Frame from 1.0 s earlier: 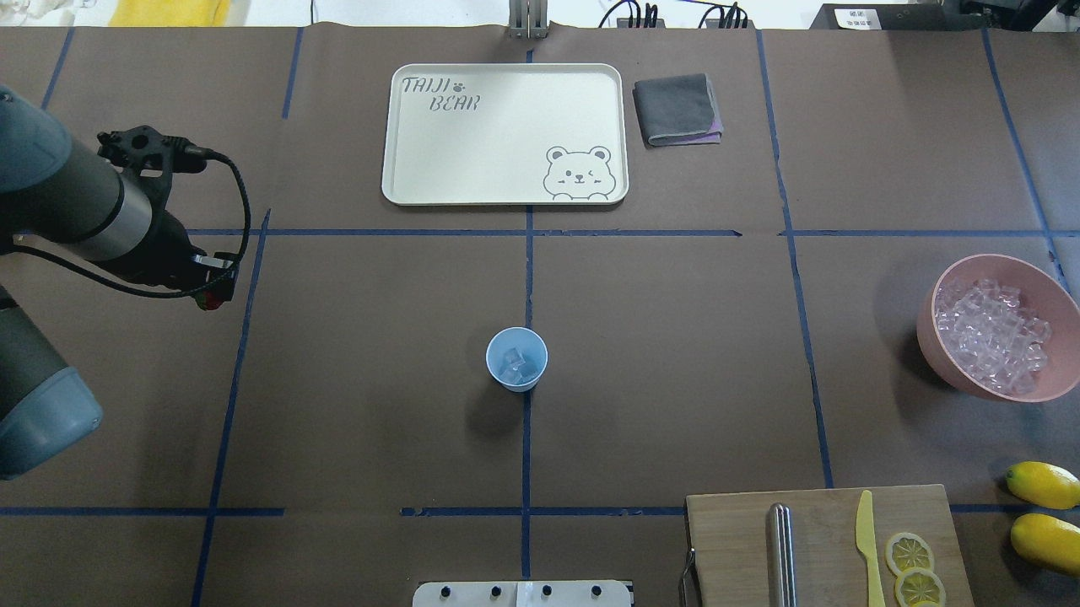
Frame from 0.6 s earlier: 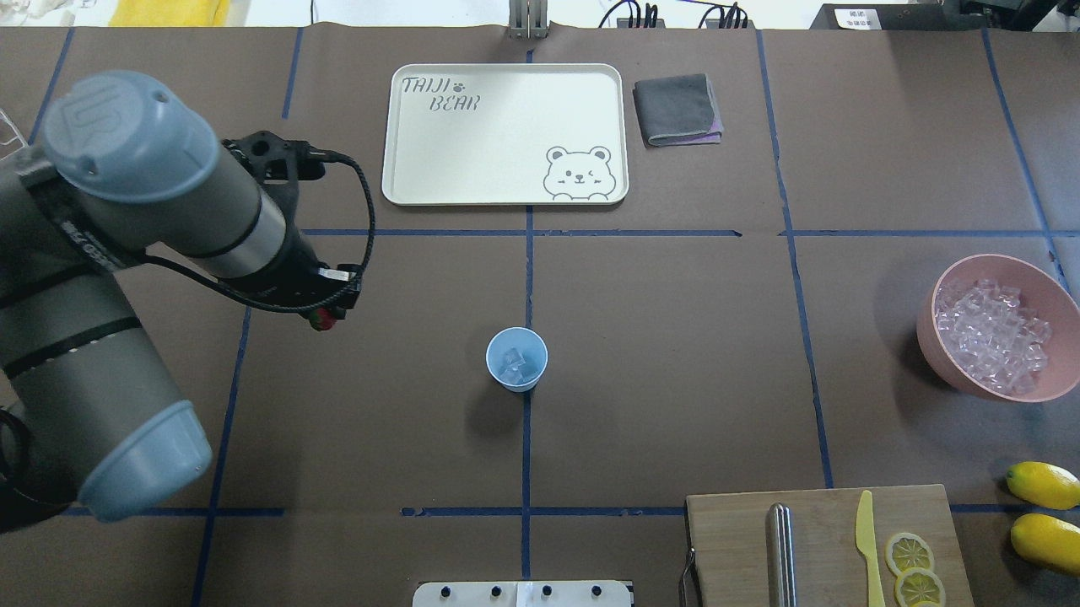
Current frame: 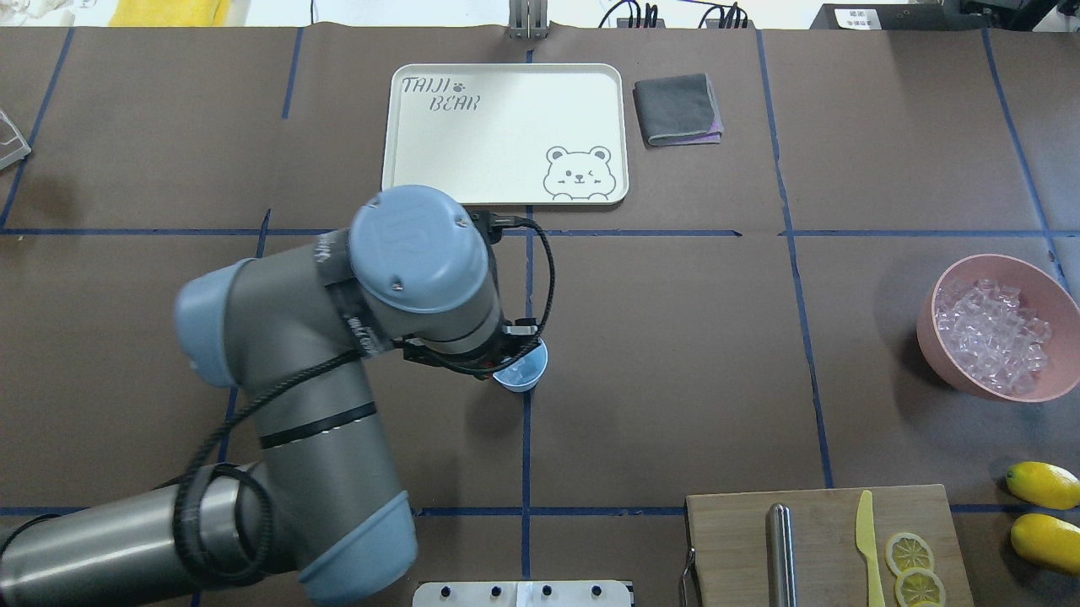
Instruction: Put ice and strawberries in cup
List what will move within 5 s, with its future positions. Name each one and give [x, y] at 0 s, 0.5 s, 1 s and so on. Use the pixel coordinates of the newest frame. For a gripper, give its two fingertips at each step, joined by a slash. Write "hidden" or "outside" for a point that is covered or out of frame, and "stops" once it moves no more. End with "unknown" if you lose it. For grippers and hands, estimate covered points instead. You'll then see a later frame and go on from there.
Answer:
black robot gripper: [476, 359]/[478, 339] [519, 362]/[520, 342] [523, 365]/[524, 343] [515, 351]/[518, 320] [420, 307]/[425, 275] [284, 239]/[294, 209] [186, 192]/[197, 164] outside outside outside outside

